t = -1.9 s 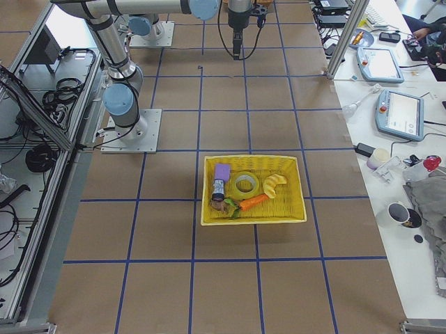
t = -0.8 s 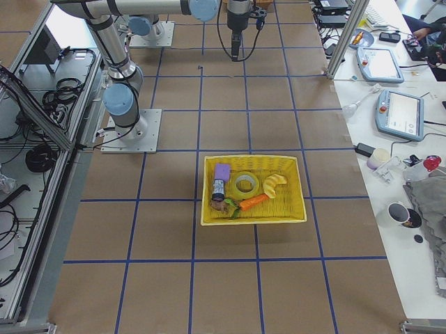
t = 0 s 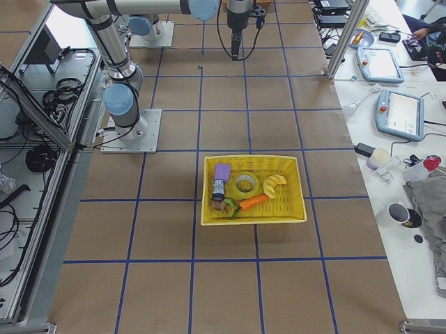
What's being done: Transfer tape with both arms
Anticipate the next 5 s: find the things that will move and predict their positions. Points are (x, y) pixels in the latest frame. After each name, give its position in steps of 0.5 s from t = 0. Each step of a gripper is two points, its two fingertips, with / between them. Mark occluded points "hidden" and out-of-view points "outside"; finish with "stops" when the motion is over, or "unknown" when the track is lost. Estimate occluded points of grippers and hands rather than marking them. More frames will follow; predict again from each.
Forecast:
yellow tape roll: (245, 185) (245, 185) (245, 185) (245, 185) (245, 185) (246, 184) (247, 181) (247, 178) (248, 163) (247, 123) (246, 83)
robot's right gripper: (236, 46)/(235, 60) (236, 46)/(235, 60) (242, 62)/(240, 75) (253, 113)/(246, 127) (259, 158)/(251, 173) (254, 169)/(243, 182) (253, 173)/(242, 185) (249, 179)/(246, 182) (257, 153)/(255, 156) (257, 93)/(254, 95) (253, 70)/(250, 72)

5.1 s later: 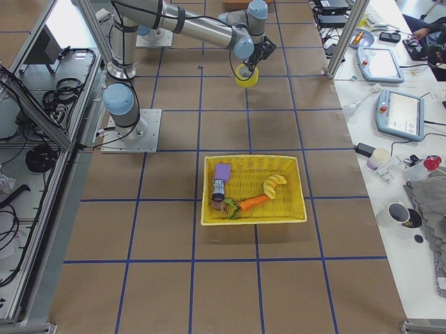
yellow tape roll: (246, 76) (241, 74) (235, 73) (231, 72) (231, 72) (231, 72) (231, 72) (231, 72) (231, 72) (231, 73) (234, 69)
robot's left gripper: outside outside outside outside outside (243, 3)/(243, 11) (238, 31)/(237, 39) (232, 51)/(230, 59) (233, 57)/(232, 65) (230, 64)/(230, 69) (233, 64)/(233, 66)
robot's right gripper: (252, 68)/(250, 71) (241, 60)/(239, 62) (236, 63)/(232, 67) (250, 52)/(241, 63) (256, 59)/(253, 72) (240, 57)/(239, 69) (238, 57)/(238, 70) (240, 59)/(240, 72) (237, 51)/(237, 65) stops

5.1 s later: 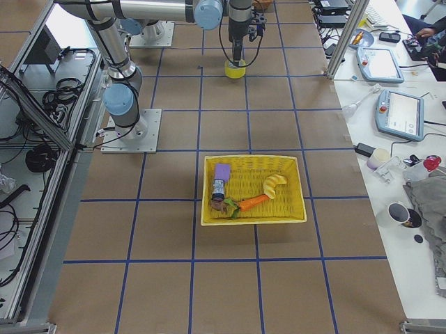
yellow tape roll: (235, 68) (249, 44) hidden hidden hidden hidden hidden hidden hidden hidden hidden
robot's left gripper: (234, 61)/(234, 63) (248, 37)/(248, 39) outside/(257, 1) outside outside outside outside outside outside outside outside

